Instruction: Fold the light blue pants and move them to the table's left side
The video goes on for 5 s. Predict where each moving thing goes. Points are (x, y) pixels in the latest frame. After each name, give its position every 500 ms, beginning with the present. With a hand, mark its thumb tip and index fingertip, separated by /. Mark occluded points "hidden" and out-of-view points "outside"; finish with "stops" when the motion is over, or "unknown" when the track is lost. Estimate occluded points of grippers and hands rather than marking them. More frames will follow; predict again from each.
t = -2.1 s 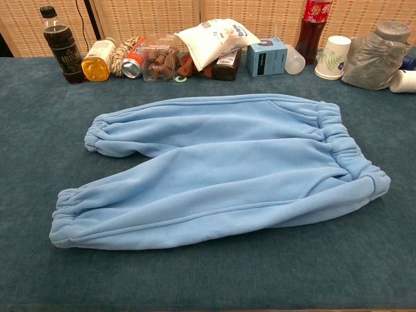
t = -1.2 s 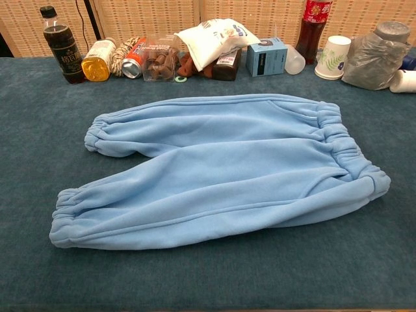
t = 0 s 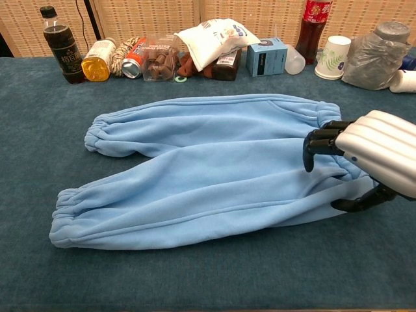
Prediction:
light blue pants: (222, 170) (221, 169) (220, 166) (221, 162) (222, 161) (223, 158) (225, 150) (225, 145) (228, 128) (229, 122) (232, 117)
left robot hand: outside outside (4, 193)/(24, 101) (31, 245)/(88, 152) (63, 261)/(116, 180) (82, 246)/(113, 196) (95, 209)/(100, 191) (88, 174)/(85, 163) (90, 123)/(86, 111) (98, 113)/(95, 99) (100, 108)/(112, 78)
right robot hand: (331, 204)/(309, 172) (310, 184)/(307, 173) (312, 173)/(310, 163) (318, 163)/(317, 155) (321, 161)/(320, 152) (322, 157)/(321, 148) (324, 145)/(323, 134) (328, 130)/(327, 120) (310, 94)/(309, 83) (298, 82)/(298, 71) (294, 74)/(294, 61)

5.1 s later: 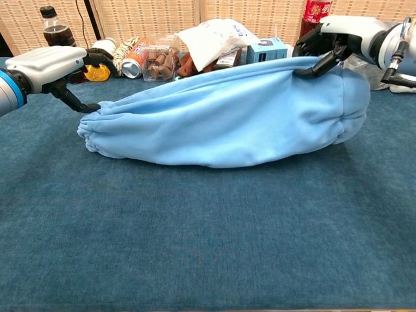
light blue pants: (232, 116) (232, 122) (232, 126) (232, 126) (232, 127) (231, 129) (228, 129) (217, 122) (197, 114) (170, 114) (160, 120)
left robot hand: (101, 107)/(116, 73) (90, 100)/(108, 38) outside outside outside outside outside outside outside outside outside
right robot hand: (293, 72)/(293, 59) (326, 72)/(311, 21) (379, 95)/(346, 26) (385, 118)/(339, 56) (363, 135)/(312, 80) (361, 150)/(310, 110) (356, 134)/(322, 108) (324, 102)/(294, 74) (262, 74)/(231, 44) (188, 76)/(155, 47) (166, 93)/(132, 47)

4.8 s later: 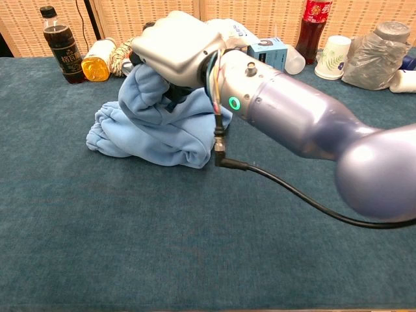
light blue pants: (161, 121) (159, 119) (158, 119) (158, 120) (158, 120) (159, 119) (160, 121) (161, 122) (161, 123) (156, 120) (133, 97)
left robot hand: outside outside outside (20, 131)/(64, 40) (71, 146)/(117, 66) (110, 150)/(152, 82) (115, 156)/(149, 90) (122, 161)/(158, 96) (125, 152)/(152, 101) (116, 133)/(142, 92) (92, 103)/(118, 58)
right robot hand: (164, 95)/(134, 66) (169, 90)/(129, 20) (228, 58)/(197, 1) outside outside outside outside outside outside outside outside

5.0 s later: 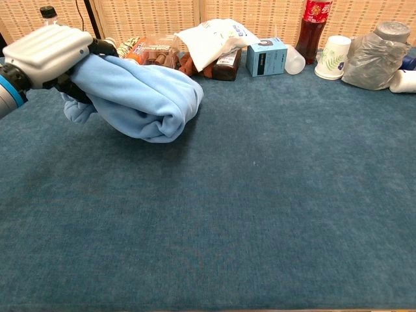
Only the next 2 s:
light blue pants: (133, 97) (84, 80) (16, 81) (18, 117) (20, 123)
left robot hand: (92, 103)/(118, 58) (66, 86)/(90, 40) outside outside outside

